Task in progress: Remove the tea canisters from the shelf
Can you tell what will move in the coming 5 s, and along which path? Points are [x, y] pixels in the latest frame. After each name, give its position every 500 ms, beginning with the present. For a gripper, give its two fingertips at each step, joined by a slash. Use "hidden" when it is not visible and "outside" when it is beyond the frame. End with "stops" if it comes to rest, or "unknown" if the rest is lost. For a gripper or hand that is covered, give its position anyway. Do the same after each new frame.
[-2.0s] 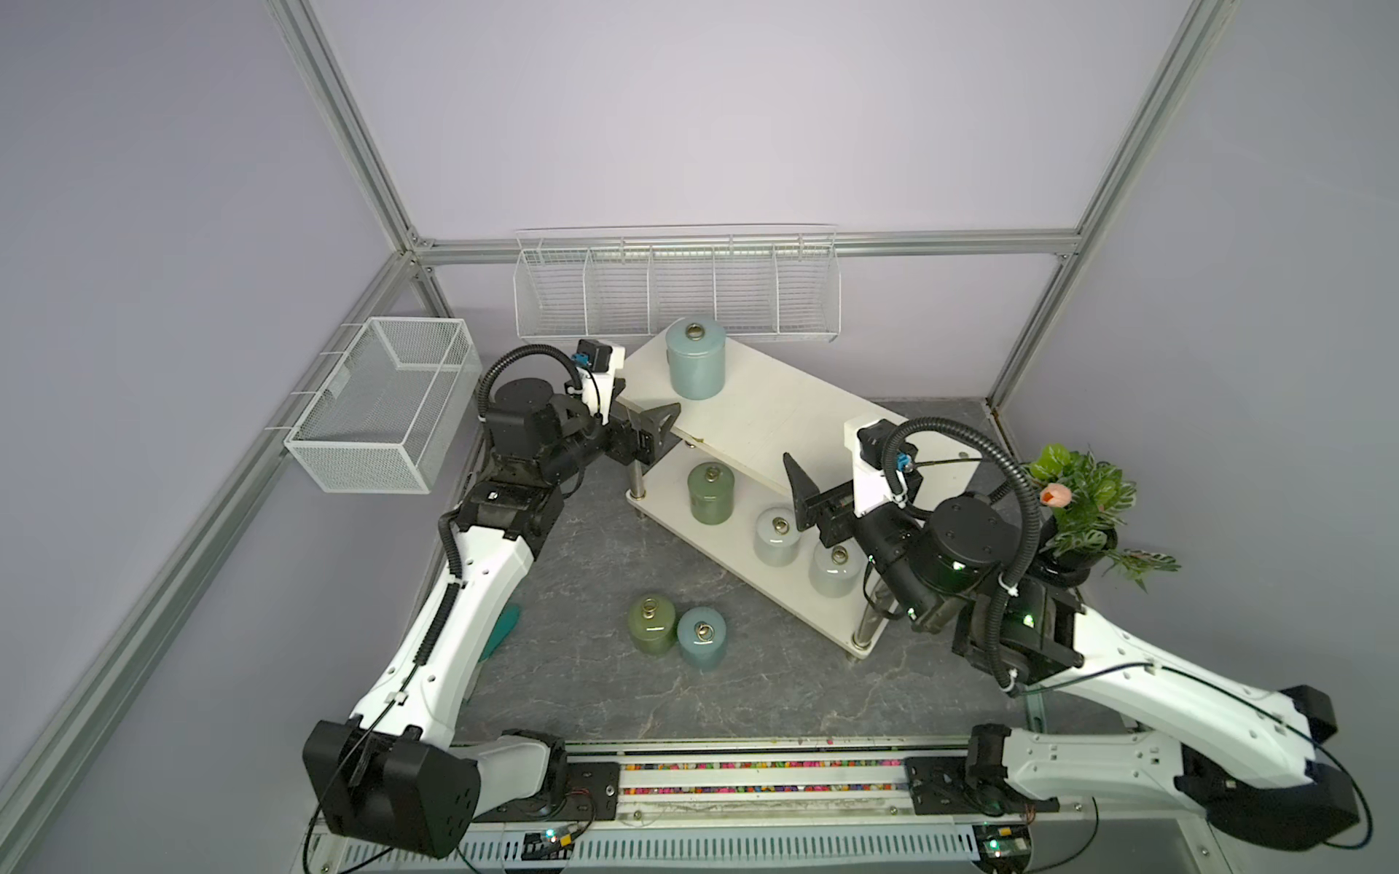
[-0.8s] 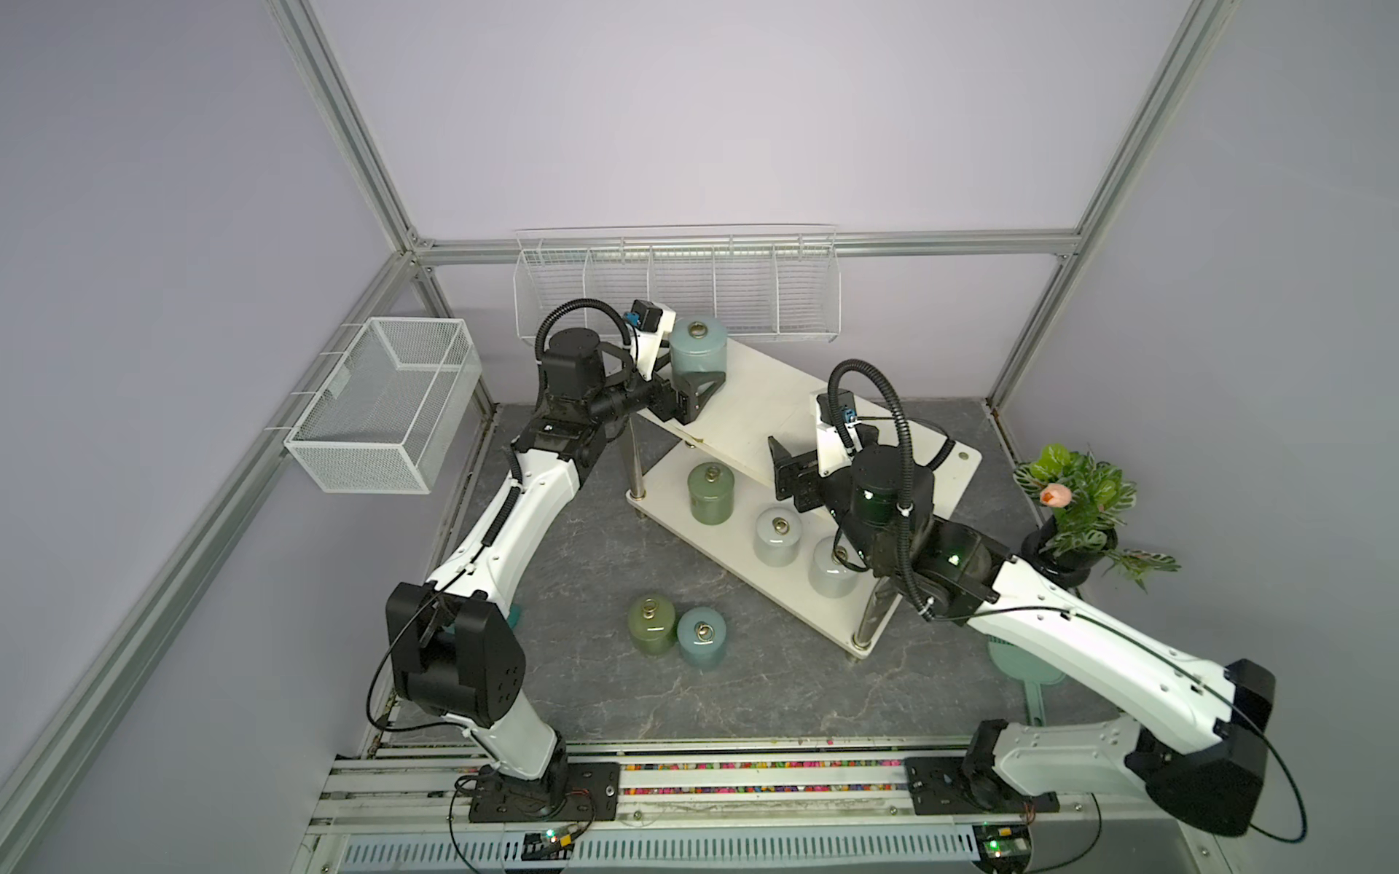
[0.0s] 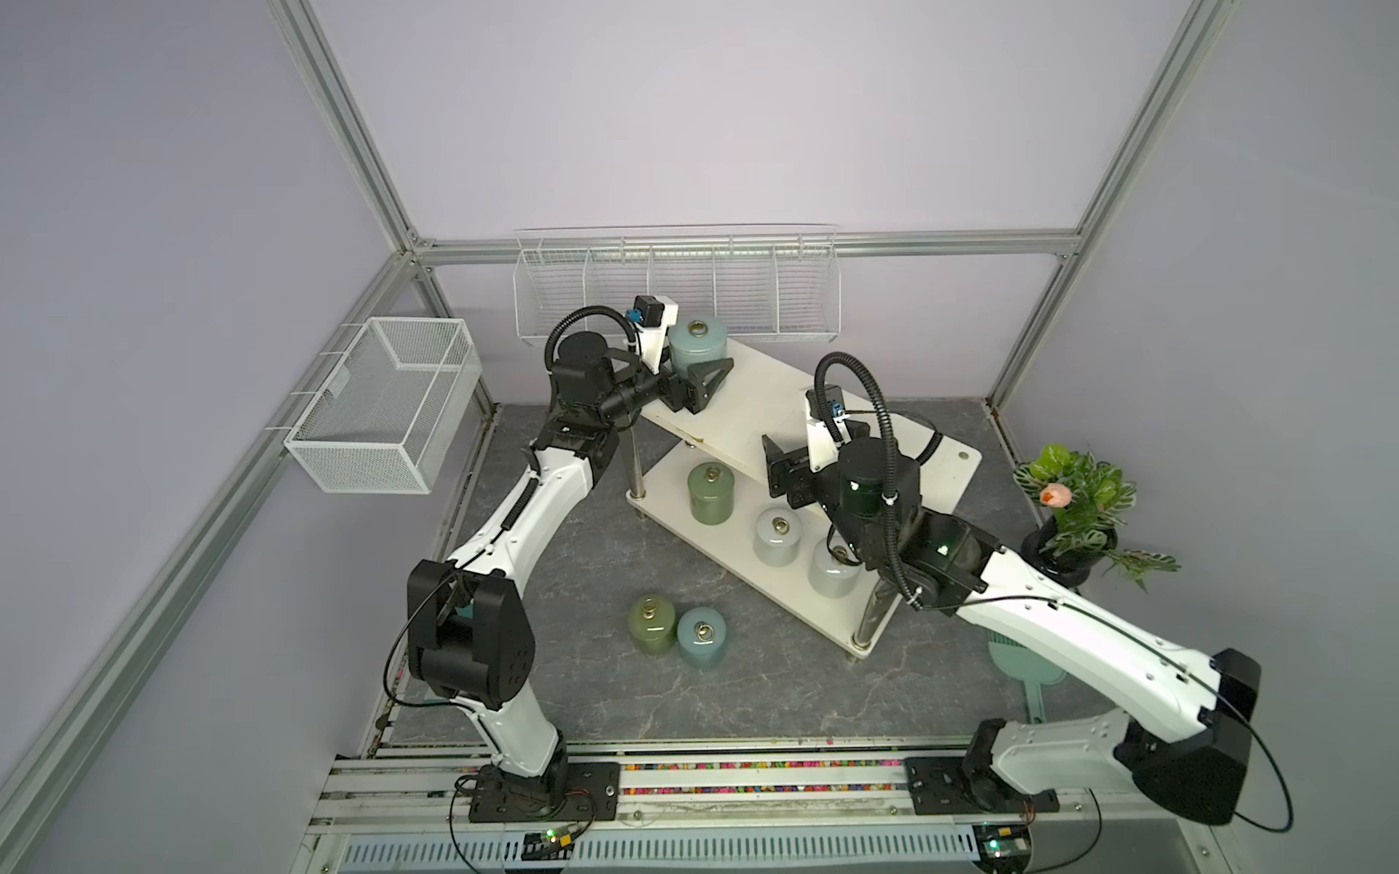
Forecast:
tall blue tea canister: [697, 354] [695, 350] [697, 351] [695, 358] [686, 365] [667, 374] [625, 413] [609, 455] [595, 482] [586, 494] [587, 505]
robot's left gripper: [695, 333]/[732, 364] [699, 331]/[731, 357] [700, 331]/[733, 358] [699, 339]/[733, 367] [683, 346]/[721, 374] [657, 353]/[701, 384] [609, 391]/[661, 417] [584, 443]/[638, 459] [572, 478]/[625, 485] [565, 487]/[614, 487] [564, 505]/[610, 501]

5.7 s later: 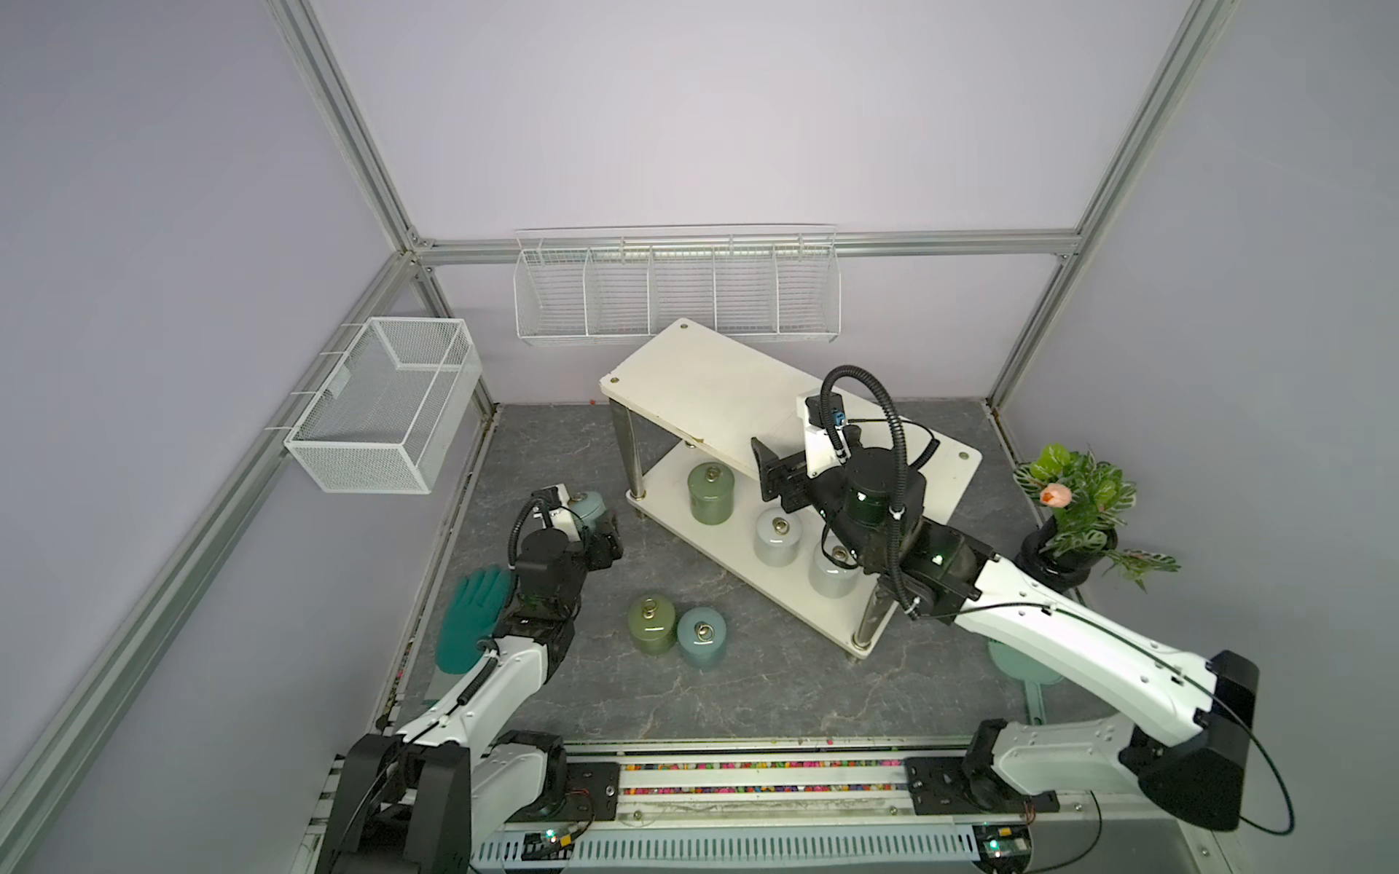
tall blue tea canister: [588, 520] [608, 538] [613, 548] [622, 553] [609, 554] [602, 551] [602, 549] [603, 548] [603, 548] hidden hidden
robot's left gripper: [568, 521]/[612, 512] [587, 547]/[631, 538] [585, 551]/[630, 540] [598, 554]/[642, 543] [581, 549]/[624, 530] [574, 554]/[614, 530] [577, 554]/[617, 527] [579, 552]/[623, 523] [573, 542]/[621, 511] [576, 511]/[635, 493] [629, 520]/[685, 525]
robot's right gripper: [754, 441]/[810, 421] [763, 447]/[820, 426] [761, 447]/[818, 425] [761, 448]/[817, 425] [748, 443]/[804, 420] [746, 443]/[802, 419] [745, 443]/[801, 418] [745, 443]/[801, 418] [744, 443]/[800, 418] [740, 451]/[797, 423] [714, 556]/[760, 502]

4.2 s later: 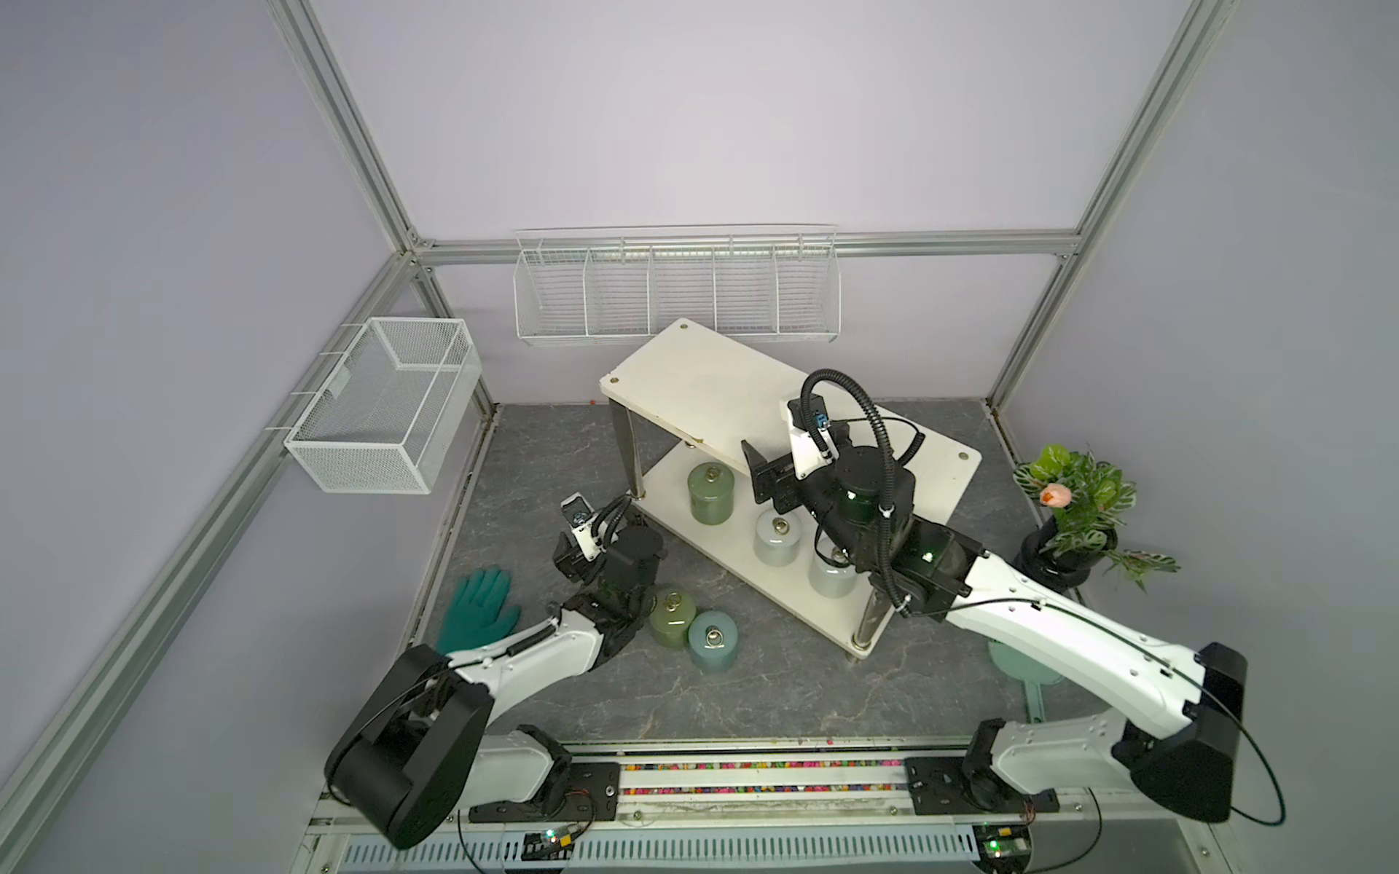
robot's left gripper: [565, 533]/[616, 502] [600, 494]/[661, 490] [649, 522]/[702, 532] [672, 512]/[721, 524] [684, 490]/[731, 500] [694, 491]/[739, 500] [698, 486]/[743, 494] [699, 484]/[739, 491] [700, 483]/[739, 490] [699, 485]/[738, 492] [693, 491]/[734, 501]
robot's right gripper: [743, 445]/[799, 419] [729, 482]/[783, 446] [715, 606]/[754, 548] [755, 638]/[791, 584] [764, 629]/[803, 578] [761, 628]/[801, 577] [763, 626]/[803, 576] stops

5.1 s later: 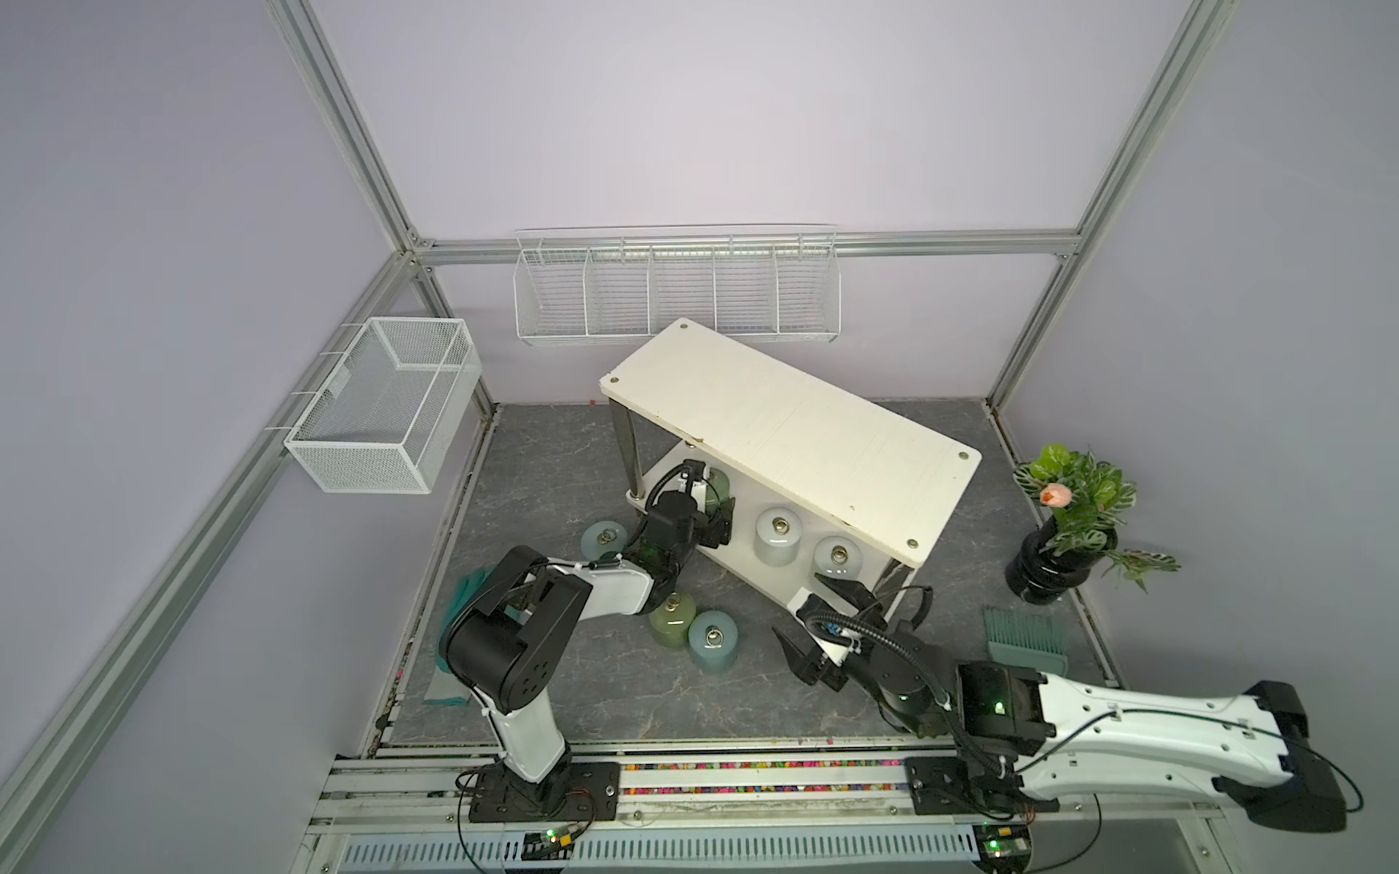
tall green tea canister: [708, 494] [706, 494] [700, 484] [669, 507] [648, 528] [643, 540] [651, 545] [659, 547] [667, 548] [663, 552] [652, 555]
robot's left gripper: [691, 492]/[733, 502] [688, 492]/[730, 503] [680, 475]/[724, 485] [647, 502]/[693, 512] [617, 531]/[665, 536] [614, 539]/[662, 542] [627, 544]/[673, 548] [634, 545]/[679, 548] [647, 547]/[692, 550] [642, 552]/[687, 554] [627, 559]/[671, 558]

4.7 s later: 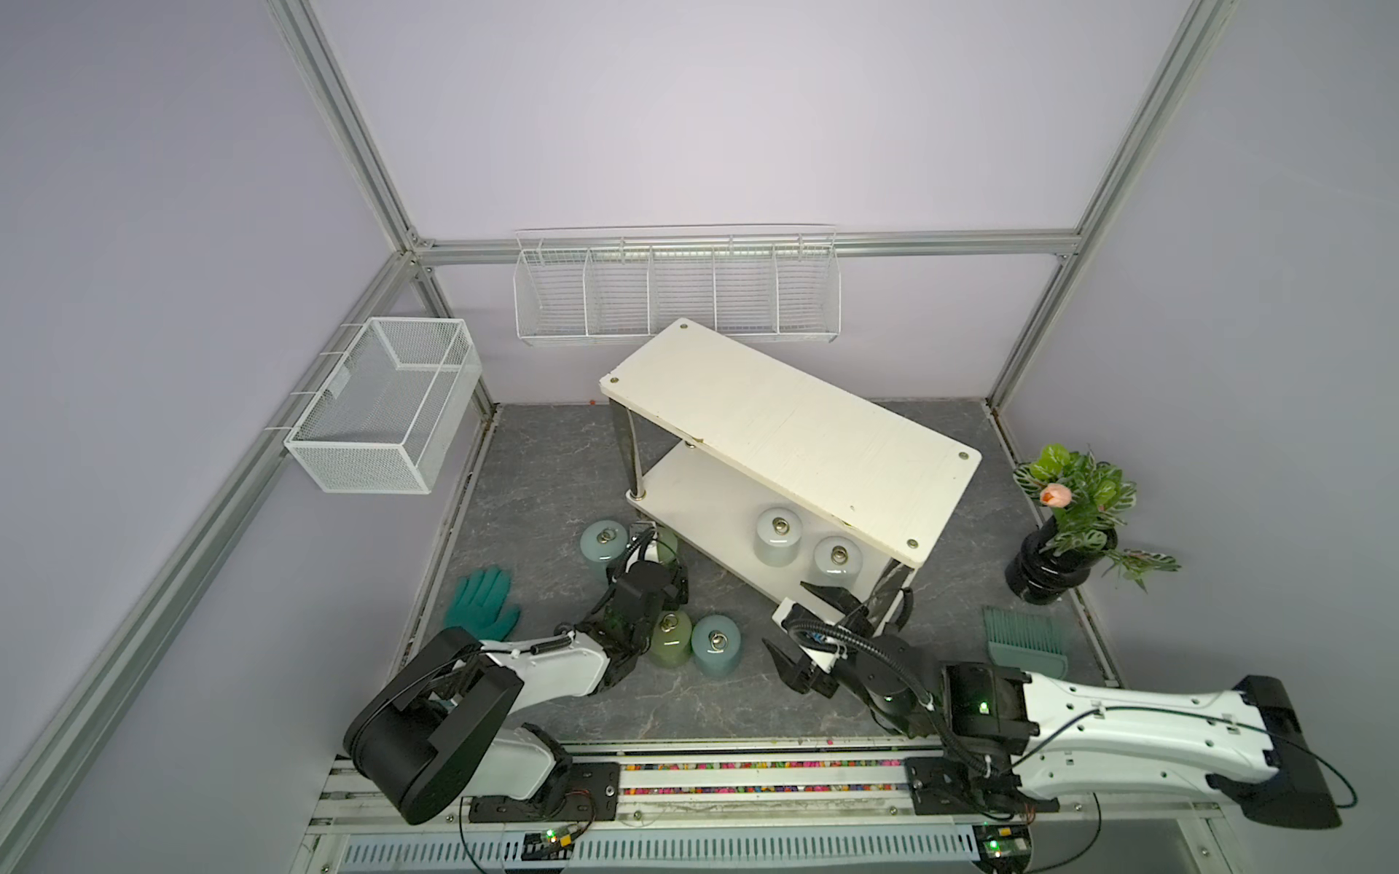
robot's left gripper: [634, 557]/[679, 558] [618, 560]/[663, 556] [620, 561]/[663, 554] [617, 564]/[668, 556] [626, 551]/[680, 547] [614, 535]/[672, 533] [661, 525]/[715, 538] [709, 531]/[756, 557] [746, 530]/[789, 561] [758, 523]/[799, 554] [761, 521]/[802, 552]
robot's right gripper: [766, 638]/[802, 585] [763, 639]/[798, 586] [762, 638]/[798, 585] [762, 637]/[798, 584] [759, 634]/[795, 582] [755, 629]/[792, 578] [747, 606]/[791, 554] [758, 597]/[806, 547] [761, 595]/[810, 545] [764, 593]/[813, 544] [746, 610]/[789, 556]

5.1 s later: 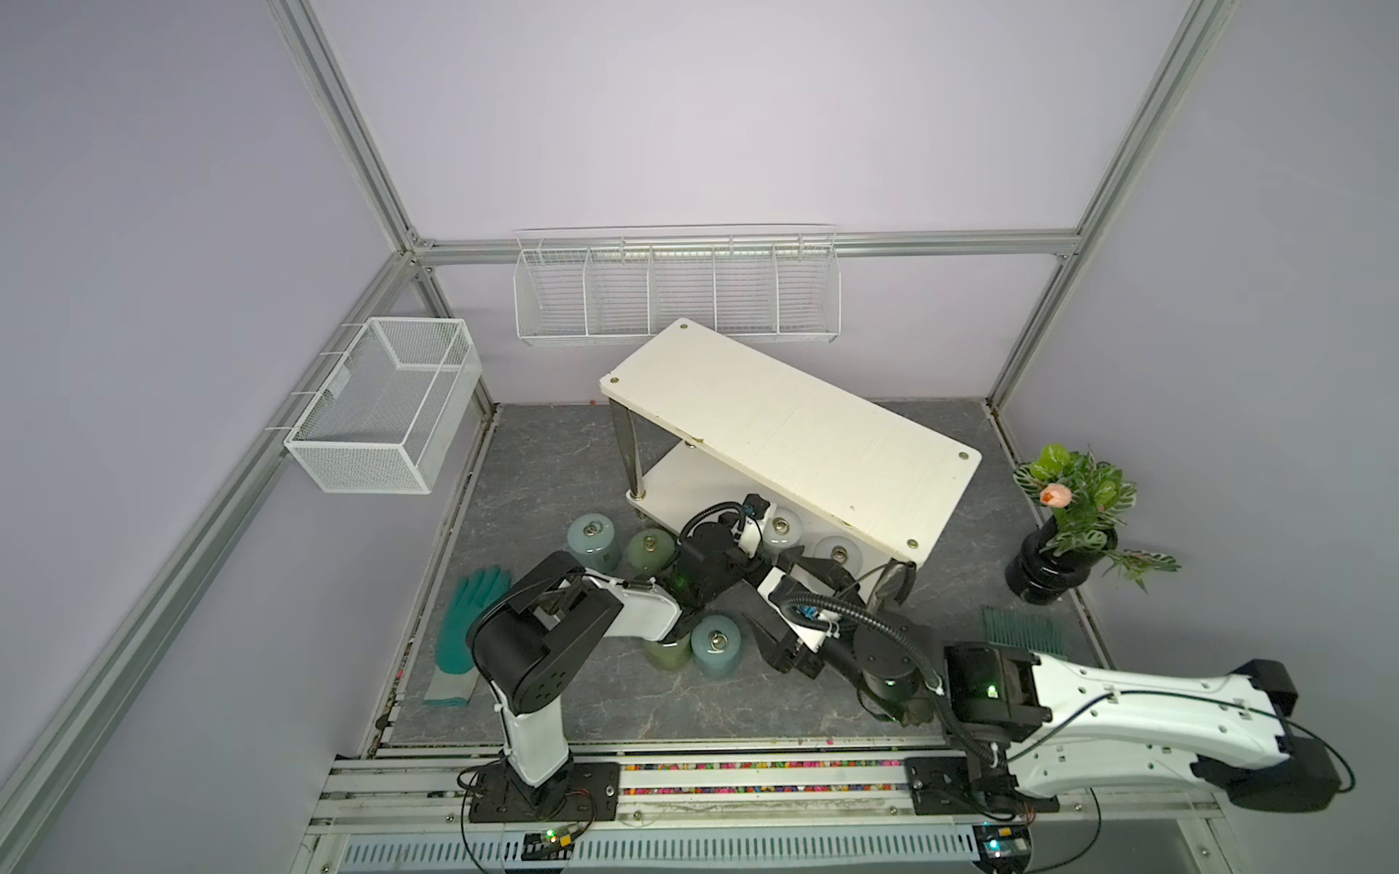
white tea canister: [776, 535] [776, 535] [771, 535] [766, 534] [760, 532] [743, 526] [692, 533] [646, 558] [621, 574] [611, 588] [605, 588]
robot's left gripper: [762, 519]/[803, 550] [765, 519]/[805, 548] [765, 516]/[799, 539] [761, 514]/[796, 537] [745, 517]/[781, 540] [730, 504]/[769, 527] [674, 517]/[719, 535] [623, 556]/[671, 563] [599, 575]/[647, 573] [588, 592]/[635, 584] [571, 596]/[616, 580]

